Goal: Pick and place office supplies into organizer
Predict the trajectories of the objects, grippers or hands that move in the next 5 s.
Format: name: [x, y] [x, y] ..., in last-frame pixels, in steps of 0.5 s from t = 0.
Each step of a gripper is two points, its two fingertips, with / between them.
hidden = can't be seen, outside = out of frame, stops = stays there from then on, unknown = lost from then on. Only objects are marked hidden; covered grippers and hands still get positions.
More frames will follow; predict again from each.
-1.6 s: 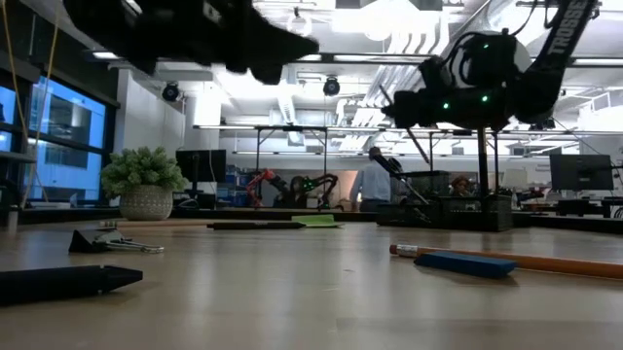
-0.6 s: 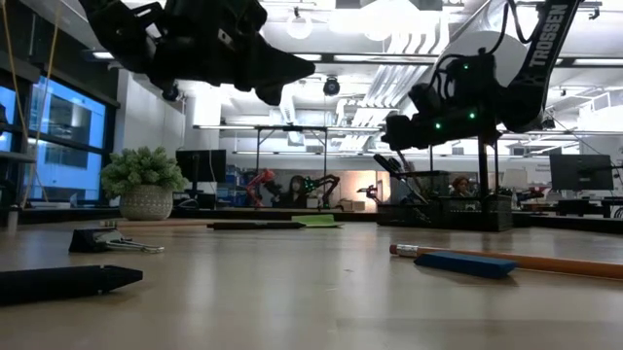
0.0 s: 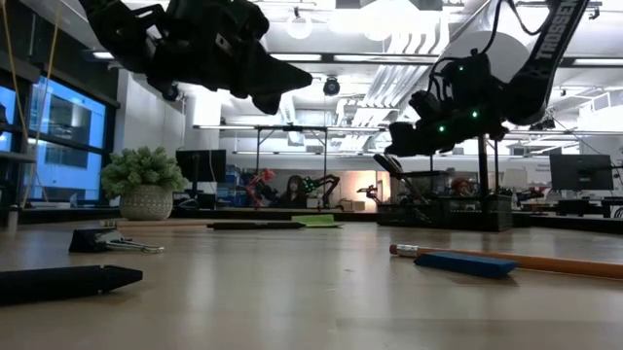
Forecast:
robot's left gripper: [310, 81]/[310, 81] [311, 75]/[311, 75] [312, 68]/[312, 68] [316, 26]/[316, 26] [304, 2]/[304, 2] outside outside outside outside outside outside
robot's right gripper: [385, 150]/[390, 150] [394, 118]/[399, 118] [398, 118]/[401, 121] [413, 93]/[414, 99] [429, 137]/[428, 145] [432, 116]/[426, 130] [418, 128]/[409, 140] [417, 58]/[399, 87] [384, 76]/[374, 97] [425, 100]/[418, 118] [496, 226]/[486, 225]

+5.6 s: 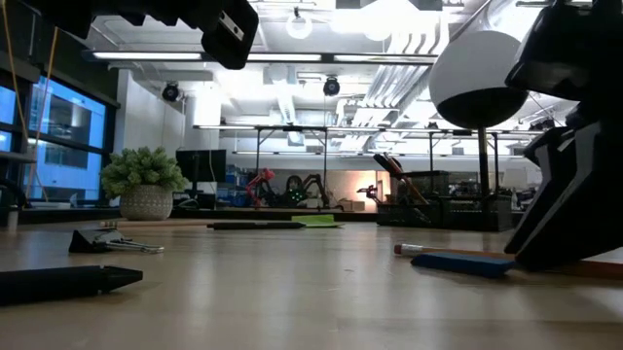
orange pencil with red eraser tip: [527, 262] [526, 259] [505, 233] [470, 193] [445, 175] [458, 245] [470, 316] [472, 331] [484, 326] [486, 304] [482, 287]
robot's left gripper: outside outside outside outside [316, 5]/[316, 5] [287, 27]/[287, 27] [254, 2]/[254, 2] stops
robot's right gripper: [528, 274]/[516, 265] [521, 267]/[520, 266] [497, 195]/[496, 195] outside [487, 112]/[487, 113] [391, 102]/[386, 127] [428, 209]/[400, 210] [528, 299]/[478, 279] outside/[520, 322] [528, 329]/[502, 304] [508, 317]/[496, 302]

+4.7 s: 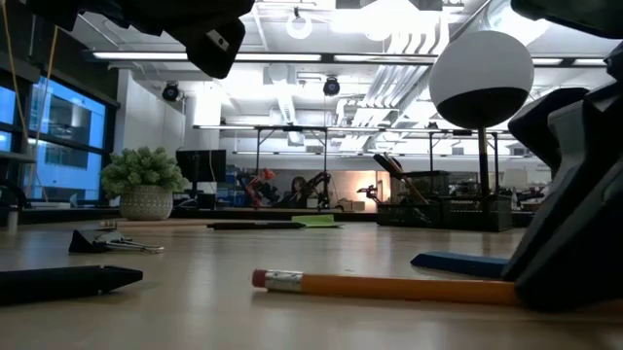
orange pencil with red eraser tip: [482, 292] [482, 284] [498, 280] hidden hidden hidden hidden hidden hidden hidden [421, 74]
robot's left gripper: [255, 4]/[255, 4] [254, 7]/[254, 7] [256, 9]/[256, 9] [258, 11]/[258, 11] outside outside outside outside outside outside outside
robot's right gripper: [521, 317]/[515, 311] [524, 324]/[506, 306] [550, 332]/[547, 330] [516, 123]/[515, 123] outside outside outside outside [479, 4]/[479, 5] [426, 51]/[426, 53] [408, 53]/[409, 57]

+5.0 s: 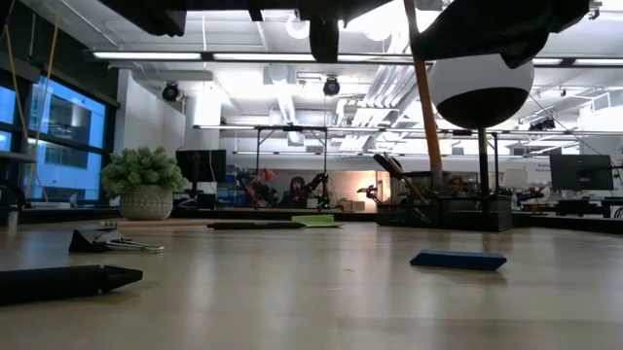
orange pencil with red eraser tip: [421, 74] [418, 78] [422, 72] [434, 69] [449, 74] [413, 101] [406, 133] [412, 165] [413, 182] stops
robot's left gripper: outside outside outside outside [358, 16]/[354, 1] [309, 51]/[307, 46] [301, 53]/[298, 50] [298, 60]/[296, 57] [297, 67]/[294, 64] [299, 90]/[297, 88] [302, 73]/[299, 68]
robot's right gripper: [408, 53]/[409, 57] [391, 41]/[392, 45] [402, 47]/[402, 47] [425, 43]/[425, 42] [439, 68]/[440, 68] [398, 84]/[399, 83] [396, 127]/[397, 127] [403, 143]/[408, 142] [390, 136]/[398, 135] [393, 128]/[395, 133] [417, 122]/[413, 130]

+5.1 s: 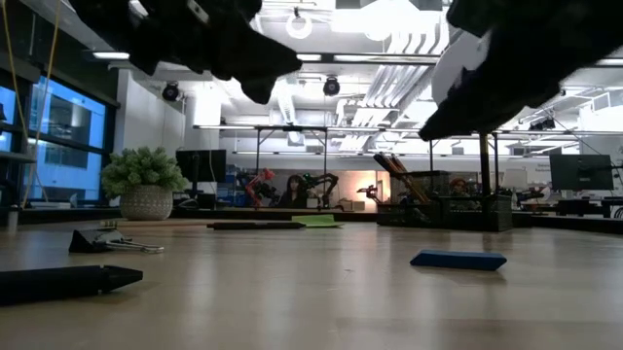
blue eraser: [458, 260] [458, 260] [458, 260] [458, 260] [445, 228] [429, 189] [413, 150] [413, 163] [418, 188] [422, 214] [422, 214]
robot's left gripper: [300, 65]/[297, 60] [292, 36]/[287, 28] [284, 22]/[278, 13] [283, 26]/[278, 17] [283, 32]/[278, 23] [278, 28]/[273, 18] [278, 30]/[274, 20] [268, 31]/[262, 21] [267, 33]/[261, 24] [266, 36]/[260, 26] [262, 56]/[256, 48]
robot's right gripper: [427, 127]/[421, 136] [472, 218]/[456, 212] [477, 250]/[463, 236] [477, 282]/[458, 261] [474, 286]/[465, 278] [451, 190]/[448, 189] [412, 140]/[415, 136] [417, 176]/[419, 173] [413, 182]/[416, 178] [410, 183]/[415, 178] [398, 178]/[404, 174]

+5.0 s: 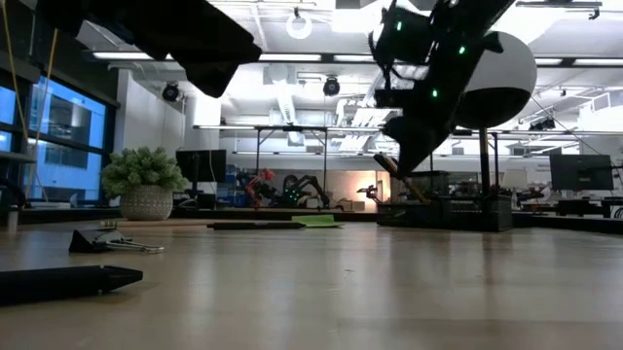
black pen: [256, 226] [256, 226] [256, 226] [256, 226] [256, 226] [256, 226] [256, 226] [256, 226] [256, 225] [258, 221] [269, 205]
robot's left gripper: [262, 56]/[256, 48] [251, 122]/[249, 120] [249, 162]/[248, 162] [238, 178]/[236, 178] [240, 178]/[241, 179] [243, 175]/[247, 176] [244, 202]/[249, 208] [249, 223]/[252, 228] [248, 229]/[248, 230] [247, 224]/[247, 224] [265, 202]/[265, 202]
robot's right gripper: [398, 178]/[404, 174] [360, 124]/[363, 124] [309, 155]/[312, 153] [280, 165]/[281, 164] [277, 183]/[277, 182] [273, 171]/[272, 170] [278, 107]/[277, 109] [283, 116]/[282, 117] [286, 122]/[285, 122] [308, 150]/[307, 151] [298, 166]/[297, 165]

